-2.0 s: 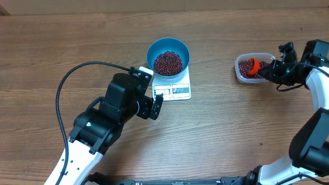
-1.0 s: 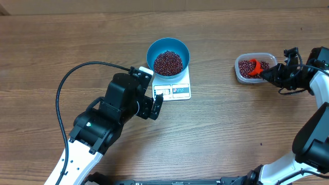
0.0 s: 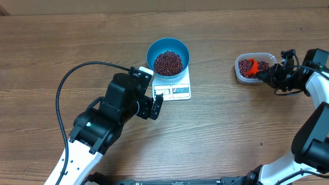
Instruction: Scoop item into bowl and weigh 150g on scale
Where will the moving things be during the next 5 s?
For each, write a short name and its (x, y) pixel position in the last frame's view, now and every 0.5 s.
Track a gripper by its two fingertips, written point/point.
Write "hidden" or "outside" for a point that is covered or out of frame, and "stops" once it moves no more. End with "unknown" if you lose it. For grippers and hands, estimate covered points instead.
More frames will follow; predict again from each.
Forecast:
orange measuring scoop with blue handle: (254, 68) (253, 69) (253, 70) (254, 68) (257, 65) (258, 60) (242, 59) (212, 62) (189, 62) (182, 58) (181, 54)
robot's right gripper: (259, 76)/(259, 76) (256, 78)/(256, 78) (256, 78)/(256, 78) (263, 79)/(263, 79) (268, 76)/(268, 76) (269, 73)/(269, 73) (256, 71)/(256, 71) (217, 73)/(217, 73) (208, 71)/(208, 71) (199, 66)/(199, 66) (194, 62)/(194, 62)

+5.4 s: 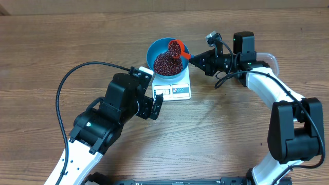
orange measuring scoop with blue handle: (179, 50) (178, 50) (177, 48) (175, 45) (175, 45) (210, 42) (262, 50) (266, 64) (264, 71) (259, 70) (249, 69)
robot's right gripper: (194, 60)/(194, 60) (195, 60)/(195, 60) (194, 58)/(194, 58) (194, 53)/(194, 53) (194, 55)/(194, 55) (227, 56)/(227, 55) (269, 65)/(269, 65) (271, 76)/(271, 76) (268, 81)/(268, 81) (260, 80)/(260, 80) (252, 77)/(252, 77)

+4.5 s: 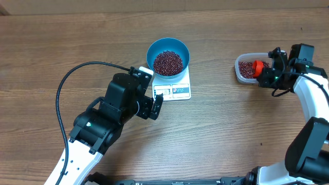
orange measuring scoop with blue handle: (259, 70) (249, 69) (250, 66) (251, 65) (252, 66) (252, 66) (252, 66) (262, 61) (248, 55) (224, 53) (207, 54)
robot's right gripper: (260, 80)/(260, 80) (252, 77)/(252, 77) (256, 74)/(256, 74) (261, 75)/(261, 75) (260, 76)/(260, 76) (260, 76)/(260, 76) (260, 75)/(261, 75) (271, 72)/(271, 72) (260, 67)/(260, 67) (234, 65)/(234, 65) (220, 65)/(220, 65)

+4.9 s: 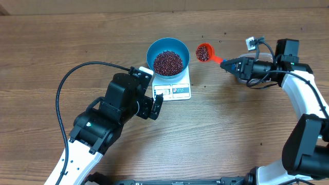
orange measuring scoop with blue handle: (209, 54) (198, 54) (189, 54) (184, 52) (182, 49) (185, 49) (184, 50) stops
robot's right gripper: (223, 65)/(223, 65) (212, 65)/(212, 65) (204, 64)/(204, 64) (195, 61)/(195, 61) (197, 59)/(197, 59) (199, 58)/(199, 58) (199, 60)/(199, 60) stops

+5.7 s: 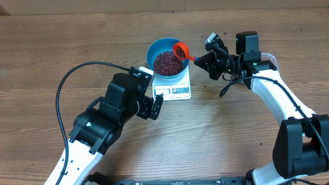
orange measuring scoop with blue handle: (184, 52) (182, 53) (181, 54) (215, 51) (248, 48) (257, 52) (259, 59) (262, 61) (261, 50) (235, 42) (197, 47)
robot's right gripper: (199, 62)/(199, 62) (199, 62)/(199, 62) (197, 63)/(197, 63) (223, 55)/(223, 55) (261, 60)/(261, 60) (271, 66)/(271, 66) (274, 73)/(274, 73) (267, 73)/(267, 73) (267, 66)/(267, 66) (241, 53)/(241, 53) (202, 60)/(202, 60)

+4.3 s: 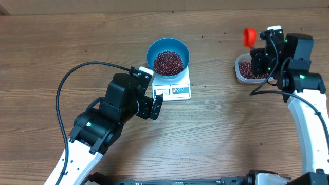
orange measuring scoop with blue handle: (250, 40) (212, 45) (181, 50) (177, 57) (178, 57) (178, 57) (176, 60) (172, 63) (172, 59) (171, 53) (172, 53)
robot's right gripper: (253, 54)/(253, 54) (218, 55)/(218, 55) (192, 64)/(192, 64) (190, 65)/(190, 65) (190, 63)/(190, 63) (189, 62)/(189, 62) (186, 66)/(186, 66) (181, 70)/(181, 70) (183, 64)/(183, 64) (185, 59)/(185, 59) (186, 60)/(186, 60)

